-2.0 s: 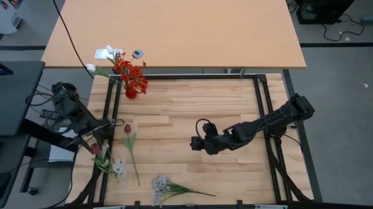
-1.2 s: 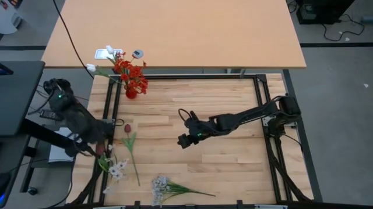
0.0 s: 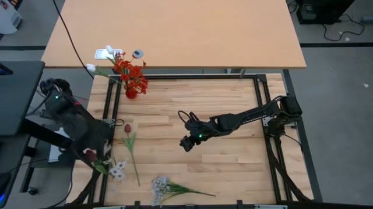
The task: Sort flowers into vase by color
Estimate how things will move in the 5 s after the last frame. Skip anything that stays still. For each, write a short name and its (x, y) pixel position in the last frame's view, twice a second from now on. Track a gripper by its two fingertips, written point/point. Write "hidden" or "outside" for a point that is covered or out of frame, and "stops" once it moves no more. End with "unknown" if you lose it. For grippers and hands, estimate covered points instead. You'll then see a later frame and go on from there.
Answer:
dark red tulip: (99, 164) (87, 172) stops
dark red tulip: (131, 146) (131, 146) (131, 146) (131, 146) (131, 146) (131, 146) (131, 146) (131, 146) (131, 147) (138, 141) (145, 135)
robot's left gripper: (103, 161)/(93, 169) (111, 134)/(106, 143) (117, 111)/(121, 117) (126, 121)/(132, 125) (124, 127)/(131, 128) (128, 132)/(135, 133) (132, 144)/(139, 145) (127, 149)/(133, 149) (131, 149)/(132, 149) (146, 146)/(147, 146) (151, 139)/(152, 139)
robot's right gripper: (180, 145)/(184, 142) (183, 142)/(188, 140) (183, 139)/(189, 137) (183, 132)/(188, 130) (176, 124)/(181, 121) (176, 128)/(181, 125) (177, 129)/(181, 126) (179, 130)/(184, 126) stops

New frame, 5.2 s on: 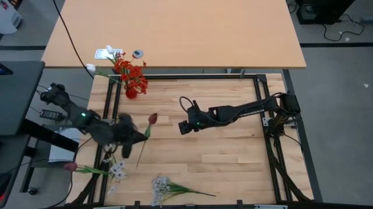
dark red tulip: (147, 132) (126, 137) (105, 142) (83, 147) (85, 158) (88, 169) (91, 174) (103, 178) stops
robot's left gripper: (148, 138)/(148, 138) (133, 162)/(132, 162) (103, 160)/(103, 160) (98, 150)/(98, 151) (86, 160)/(85, 161) (94, 173)/(93, 173) (102, 173)/(96, 176) (103, 165)/(91, 171) (116, 126)/(110, 135) (129, 119)/(128, 127) (149, 114)/(152, 121)
robot's right gripper: (180, 128)/(185, 127) (180, 130)/(186, 129) (180, 134)/(186, 135) (181, 137)/(187, 138) (181, 137)/(186, 139) (180, 137)/(186, 139) (179, 138)/(184, 140) (179, 140)/(184, 141) (172, 143)/(176, 139) (170, 136)/(173, 131) (172, 143)/(173, 137)

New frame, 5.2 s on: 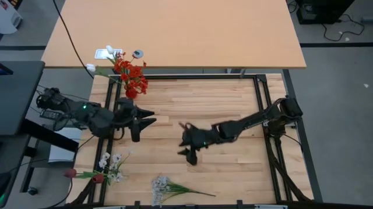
bunch of white flowers: (172, 189) (172, 189) (172, 189) (171, 179) (166, 155) (154, 124) (142, 100) (135, 98) (128, 97) (115, 101) (94, 112)
robot's left gripper: (154, 113)/(156, 119) (152, 118)/(154, 124) (149, 122)/(151, 128) (144, 127)/(146, 133) (143, 125)/(144, 132) (134, 112)/(135, 117) (134, 108)/(134, 113) (139, 101)/(139, 111) (147, 103)/(147, 104) (138, 107)/(138, 108) (113, 122)/(113, 122)
robot's right gripper: (177, 153)/(178, 146) (184, 180)/(187, 173) (187, 197)/(190, 189) (187, 189)/(188, 188) (179, 172)/(179, 171) (170, 138)/(170, 138) (146, 116)/(147, 115) (139, 112)/(139, 111) (141, 113)/(141, 111) (148, 108)/(151, 103) (156, 106)/(161, 103)

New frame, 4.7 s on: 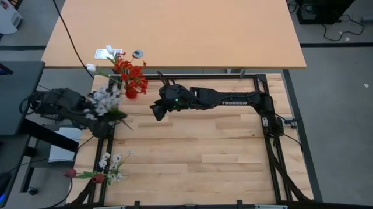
bunch of white flowers: (105, 106) (86, 116) (87, 131) (93, 140) (94, 146) (96, 155) (92, 163) (90, 168) (93, 170) stops
robot's left gripper: (129, 116)/(129, 116) (105, 134)/(105, 134) (97, 152)/(96, 152) (101, 161)/(101, 162) (106, 163)/(99, 166) (104, 163)/(91, 167) (98, 165)/(84, 168) (101, 160)/(87, 165) (106, 135)/(93, 146) (115, 106)/(110, 118) (136, 118)/(135, 119)
robot's right gripper: (150, 107)/(154, 103) (160, 107)/(166, 105) (163, 114)/(169, 113) (167, 120)/(173, 119) (167, 125)/(173, 123) (169, 131)/(176, 129) (171, 134)/(178, 132) (172, 134)/(178, 132) (169, 124)/(175, 121) (173, 105)/(174, 104) (197, 100)/(197, 100)

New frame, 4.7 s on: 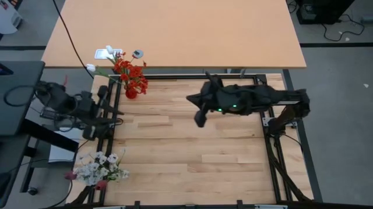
robot's left gripper: (124, 114)/(122, 121) (143, 123)/(143, 123) (147, 112)/(147, 112) (140, 114)/(140, 114) (133, 112)/(133, 112) (138, 113)/(138, 113) (141, 119)/(141, 119) (144, 121)/(144, 121) stops
robot's right gripper: (186, 97)/(186, 97) (200, 106)/(200, 106) (217, 112)/(217, 112) (226, 116)/(226, 116) (237, 110)/(237, 110) (234, 116)/(234, 116) (232, 119)/(232, 119) stops

